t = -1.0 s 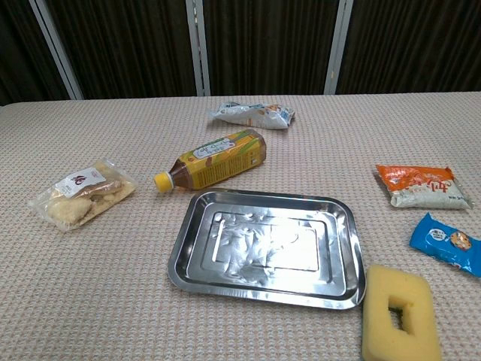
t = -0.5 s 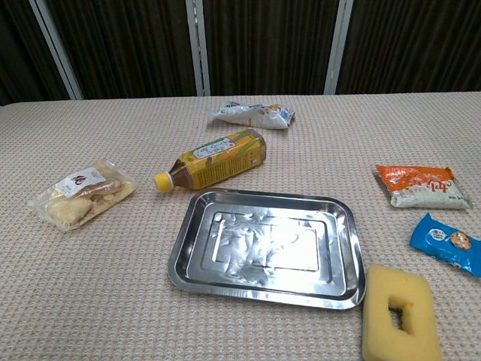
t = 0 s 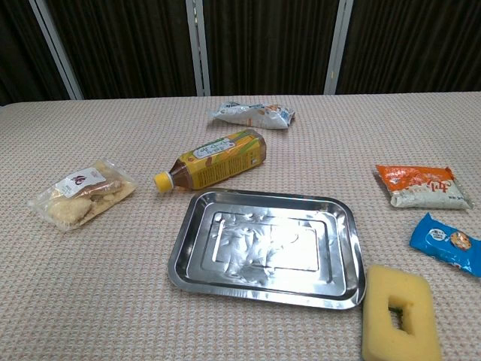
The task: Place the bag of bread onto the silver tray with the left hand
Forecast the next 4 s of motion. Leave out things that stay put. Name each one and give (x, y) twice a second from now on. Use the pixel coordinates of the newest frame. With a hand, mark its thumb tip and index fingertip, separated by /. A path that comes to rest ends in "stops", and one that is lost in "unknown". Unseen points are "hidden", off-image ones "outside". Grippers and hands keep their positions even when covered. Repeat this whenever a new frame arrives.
clear bag of bread: (84, 196) (84, 196) (84, 196) (86, 196) (89, 190) (94, 165) (168, 180) (227, 236) (237, 248)
robot hand with orange fingertips: outside outside (0, 214)/(33, 131) (54, 223)/(107, 158) (87, 209)/(117, 174) (90, 180)/(120, 139) (164, 196)/(194, 151) (235, 206)/(259, 124) (109, 170)/(135, 77)

